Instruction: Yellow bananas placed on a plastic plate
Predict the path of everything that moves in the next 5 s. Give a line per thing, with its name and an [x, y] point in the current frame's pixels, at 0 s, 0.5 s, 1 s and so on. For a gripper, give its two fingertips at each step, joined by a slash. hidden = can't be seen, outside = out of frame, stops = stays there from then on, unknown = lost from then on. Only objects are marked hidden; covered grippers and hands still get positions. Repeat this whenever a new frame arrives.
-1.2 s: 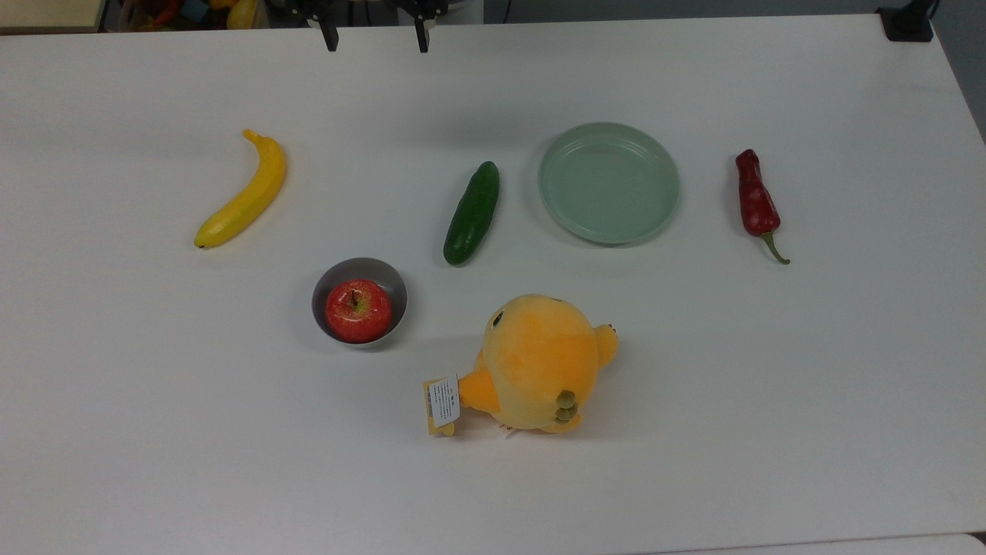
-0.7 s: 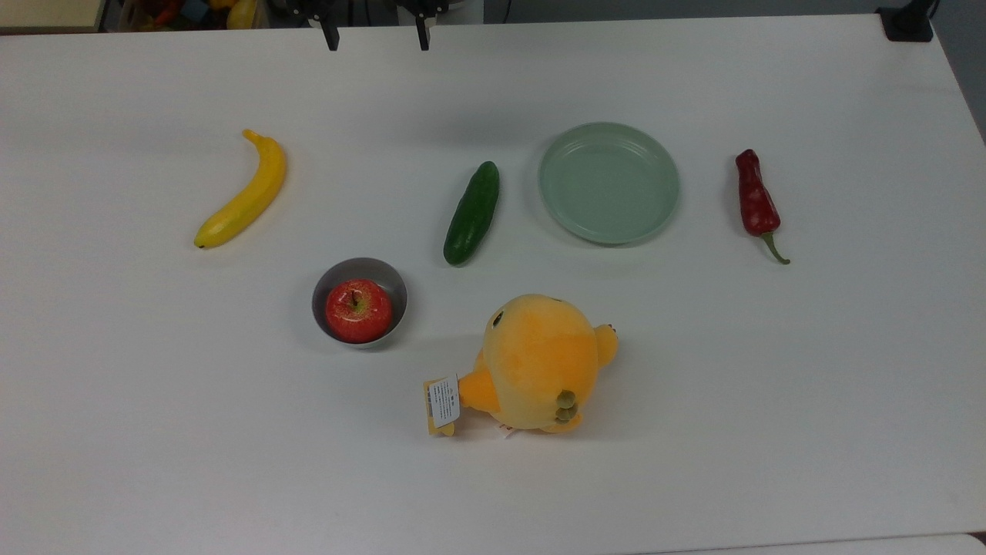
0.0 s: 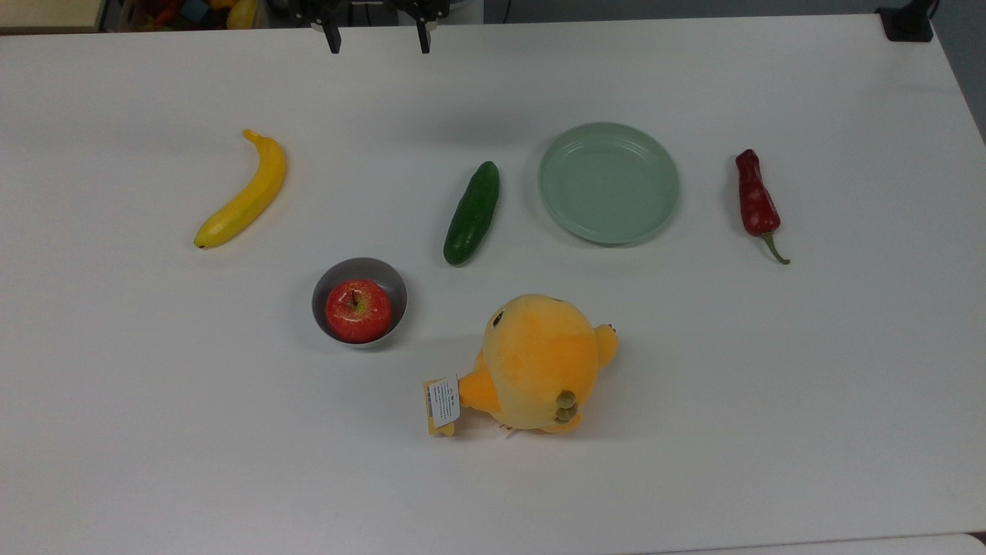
yellow banana: [251, 194] [251, 194] [251, 194] [251, 194] [251, 194] [249, 194] [238, 191] [243, 194] [341, 172] [480, 139] [571, 151]
gripper: [338, 47]/[420, 47] [277, 50]/[357, 54] [246, 106]/[318, 117] [220, 157]/[281, 172] [218, 165]/[277, 181] [228, 175]/[284, 189] [244, 185]/[263, 189] [247, 187]/[267, 191] [320, 183]/[342, 186] [484, 133]/[507, 132] [562, 134]/[584, 132]

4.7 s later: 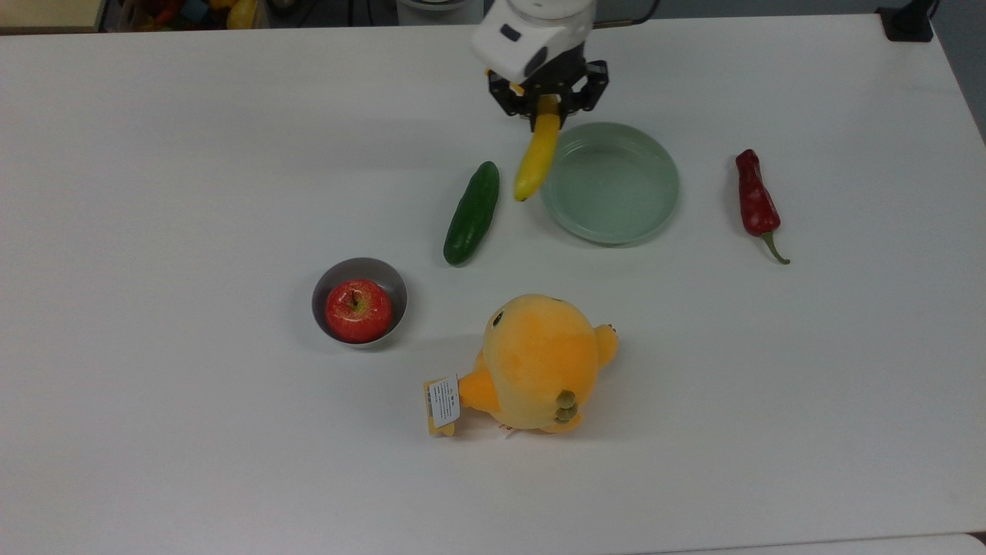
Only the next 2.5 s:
yellow banana: [538, 133] [603, 168] [637, 176] [647, 183] stops
gripper: [536, 126]/[559, 124] [600, 163]/[621, 160] [612, 179]/[663, 167] [605, 177]/[669, 163] [494, 83]/[569, 81] [337, 36]/[420, 48]

